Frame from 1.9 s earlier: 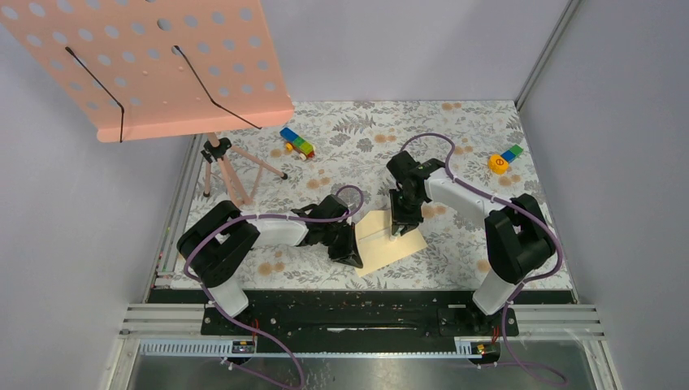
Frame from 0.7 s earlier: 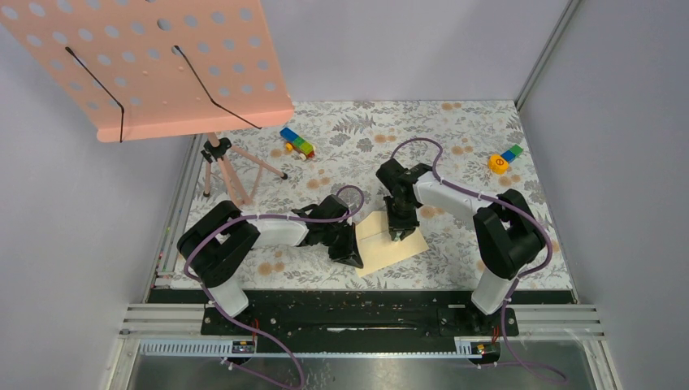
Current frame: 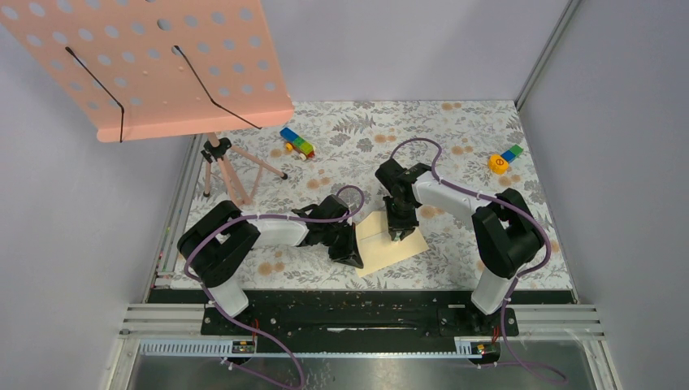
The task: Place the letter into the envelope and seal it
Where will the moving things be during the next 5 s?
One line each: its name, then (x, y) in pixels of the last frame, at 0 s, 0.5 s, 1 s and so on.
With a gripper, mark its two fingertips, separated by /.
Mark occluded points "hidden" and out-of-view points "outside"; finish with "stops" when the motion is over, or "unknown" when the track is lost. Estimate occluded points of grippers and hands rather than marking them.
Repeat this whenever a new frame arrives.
green and white glue stick: (397, 235) (396, 235) (390, 231) (391, 229) (390, 228) (390, 227) (389, 230) (381, 236) (382, 234) (384, 222) (386, 217)
robot's right gripper: (394, 238)/(400, 238) (393, 238)/(399, 238) (383, 232)/(389, 232) (389, 232)/(395, 231) (388, 231)/(394, 231) (387, 231)/(393, 230) (387, 234)/(393, 233) (377, 242)/(383, 240) (378, 237)/(384, 237) (383, 228)/(389, 227) (376, 216)/(382, 218)

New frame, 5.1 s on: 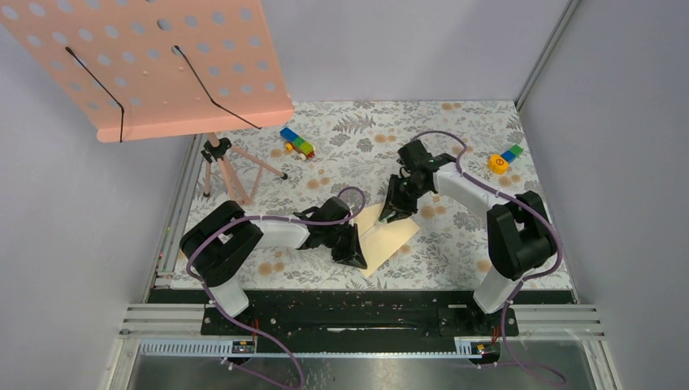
cream envelope: (379, 238) (379, 238) (379, 238) (379, 238) (379, 238) (379, 238) (379, 243) (380, 248) (381, 251) stops
green and white glue stick: (388, 218) (422, 202) (424, 196) (430, 200) (435, 197) (435, 197) (435, 197) (435, 197) (435, 197) (435, 197) hidden
robot's left gripper: (366, 266)/(366, 266) (364, 266)/(365, 266) (366, 255)/(367, 255) (364, 254)/(365, 254) (362, 238)/(363, 238) (347, 221)/(348, 221) (345, 214)/(346, 214) (363, 231)/(364, 231) (370, 237)/(370, 237) (377, 243)/(377, 243) (379, 243)/(379, 243)
robot's right gripper: (382, 217)/(387, 219) (414, 200)/(417, 204) (424, 193)/(425, 197) (428, 196)/(428, 203) (431, 199)/(435, 214) (417, 217)/(419, 219) (406, 237)/(406, 237) (402, 235)/(402, 235) (401, 235)/(401, 235) (401, 234)/(401, 234) (382, 242)/(382, 242)

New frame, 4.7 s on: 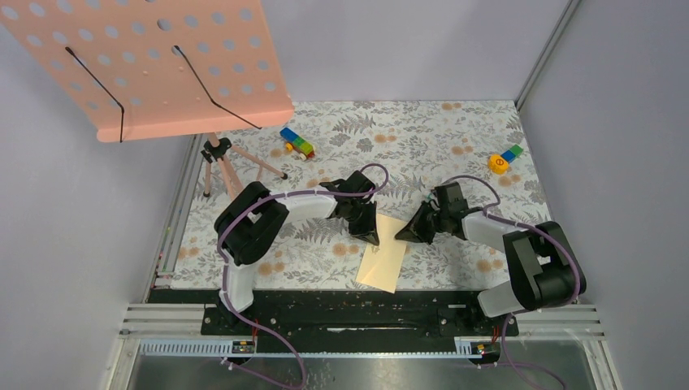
robot's left gripper: (378, 243)/(378, 243) (379, 243)/(379, 243) (386, 231)/(386, 231) (387, 232)/(387, 232) (386, 231)/(386, 231) (386, 231)/(386, 231) (386, 231)/(386, 231) (384, 232)/(384, 232) stops
robot's right gripper: (396, 236)/(396, 236) (382, 244)/(382, 244) (380, 244)/(380, 244) (384, 249)/(384, 249) (382, 255)/(382, 255) (379, 251)/(379, 251) (379, 250)/(379, 250) (378, 253)/(378, 253) (375, 257)/(375, 257) (377, 248)/(377, 248) (376, 255)/(376, 255)

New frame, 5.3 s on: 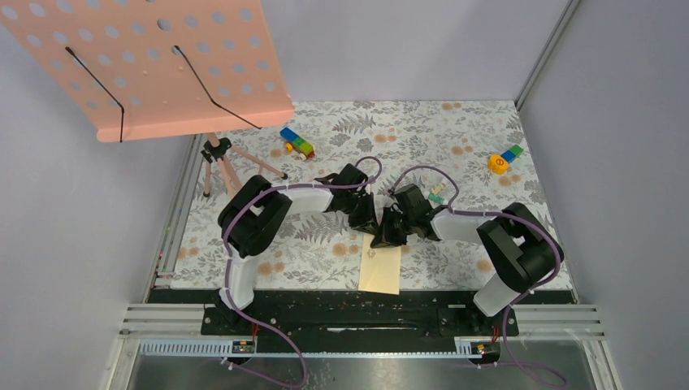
cream envelope: (381, 256) (377, 256) (376, 257) (374, 259) (370, 249) (364, 227) (362, 218) stops
robot's left gripper: (380, 234)/(380, 234) (372, 231)/(376, 231) (367, 236)/(367, 236) (373, 240)/(373, 240) (374, 226)/(374, 226) (352, 199)/(353, 199) (368, 215)/(371, 216) (353, 247)/(357, 248) (352, 245)/(356, 246) (356, 245)/(360, 245) (365, 244)/(368, 244)
robot's right gripper: (372, 245)/(372, 245) (370, 251)/(370, 251) (369, 250)/(369, 250) (369, 251)/(369, 251) (381, 257)/(381, 257) (446, 216)/(450, 219) (452, 204)/(460, 211) (446, 181)/(458, 188) (432, 186)/(449, 192) (423, 191)/(440, 196) (419, 205)/(435, 207)

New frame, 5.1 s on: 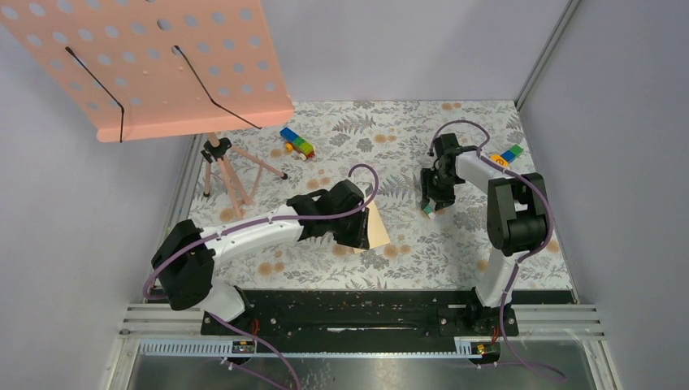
green and white glue stick: (428, 209) (425, 213) (415, 215) (400, 213) (397, 210) (395, 214) (391, 215) (390, 213) (391, 200) (393, 180) (395, 171)
robot's left gripper: (365, 245)/(368, 246) (362, 239)/(366, 240) (366, 228)/(372, 226) (379, 214)/(393, 206) (391, 219)/(398, 214) (395, 217)/(400, 215) (399, 216)/(402, 215) (397, 216)/(405, 212) (400, 210)/(403, 208) (409, 174)/(409, 175) (413, 166)/(411, 168)
robot's right gripper: (423, 208)/(435, 209) (421, 217)/(428, 216) (415, 222)/(417, 222) (398, 226)/(400, 227) (394, 223)/(395, 223) (395, 225)/(397, 226) (389, 227)/(391, 227) (391, 223)/(392, 223) (386, 217)/(398, 220) (389, 202)/(391, 200) (396, 188)/(386, 186)

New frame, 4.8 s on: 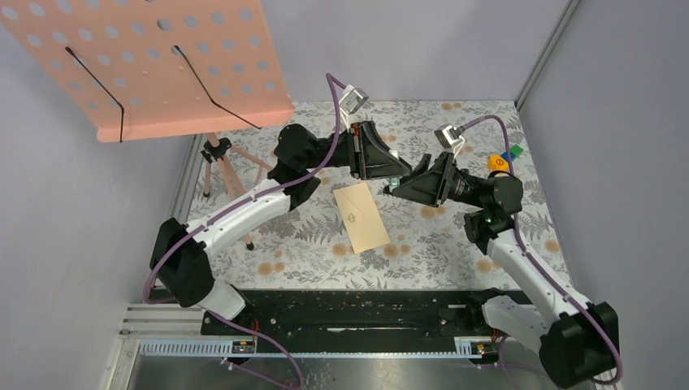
green and white glue stick: (394, 171) (395, 170) (394, 168) (394, 166) (395, 165) (397, 164) stops
robot's left gripper: (411, 167)/(410, 168) (413, 164)/(411, 166) (412, 163)/(410, 165) (413, 162)/(411, 163) (415, 162)/(415, 163) (412, 154)/(413, 154) (412, 157)/(413, 157) (412, 154)/(413, 155) (412, 157)/(413, 158) (411, 157)/(412, 158) (401, 159)/(402, 159)
robot's right gripper: (393, 190)/(385, 188) (399, 191)/(391, 189) (393, 189)/(388, 188) (392, 187)/(390, 186) (390, 185)/(393, 183) (383, 176)/(396, 174) (376, 190)/(391, 182) (377, 182)/(389, 177) (381, 173)/(385, 171) stops

